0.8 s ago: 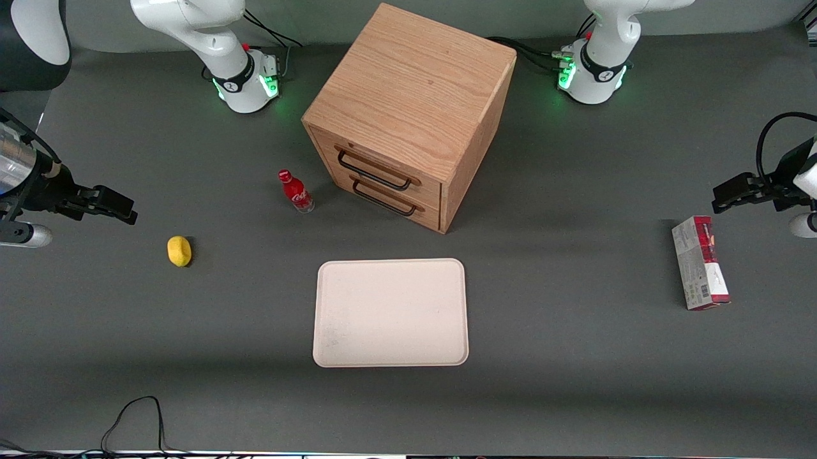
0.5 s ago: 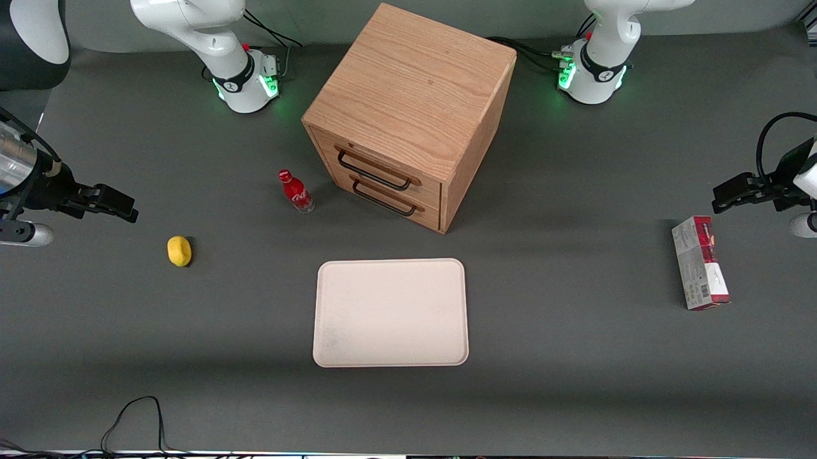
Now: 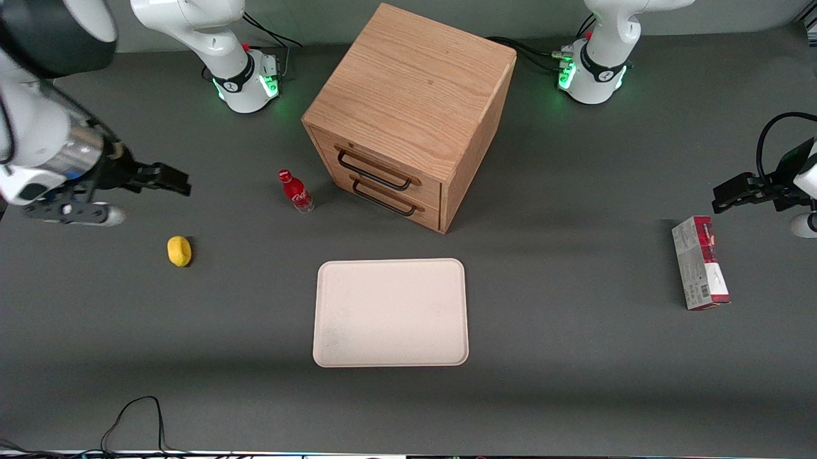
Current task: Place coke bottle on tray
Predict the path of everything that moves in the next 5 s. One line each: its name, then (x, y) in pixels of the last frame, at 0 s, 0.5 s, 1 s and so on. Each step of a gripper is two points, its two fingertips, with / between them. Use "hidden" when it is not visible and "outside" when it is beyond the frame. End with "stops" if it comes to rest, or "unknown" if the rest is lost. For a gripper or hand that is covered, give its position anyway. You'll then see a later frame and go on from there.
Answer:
red coke bottle: (296, 191) (296, 191) (296, 191) (296, 191) (296, 191) (293, 196) (279, 214) (265, 233) (268, 268) (295, 316) (317, 334)
gripper: (141, 188)/(186, 191) (212, 167)/(252, 168) (244, 176)/(281, 175) (260, 178)/(295, 177) (270, 183)/(299, 182) (281, 185)/(294, 184) (283, 191)/(296, 190) (251, 216)/(266, 216) (233, 261)/(250, 260) (281, 315)/(297, 313) (302, 328)/(318, 326)

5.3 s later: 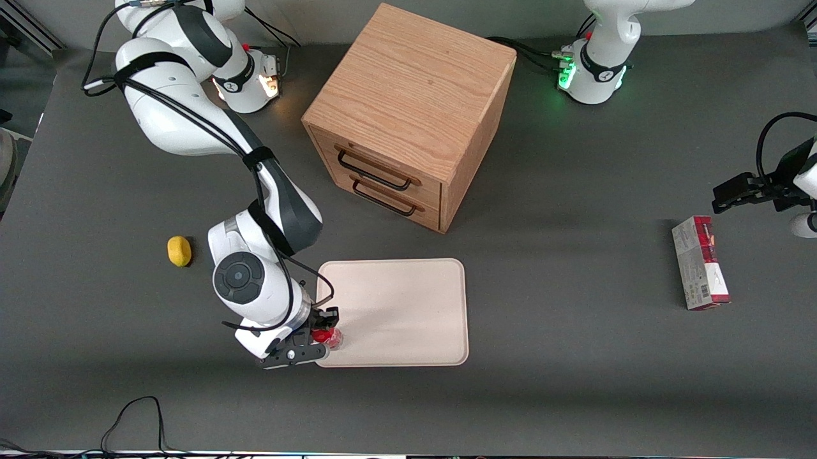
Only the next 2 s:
gripper: (310, 330)/(325, 328) (304, 332)/(331, 327) (285, 320)/(327, 314) (205, 240)/(247, 242) (136, 166)/(179, 167)

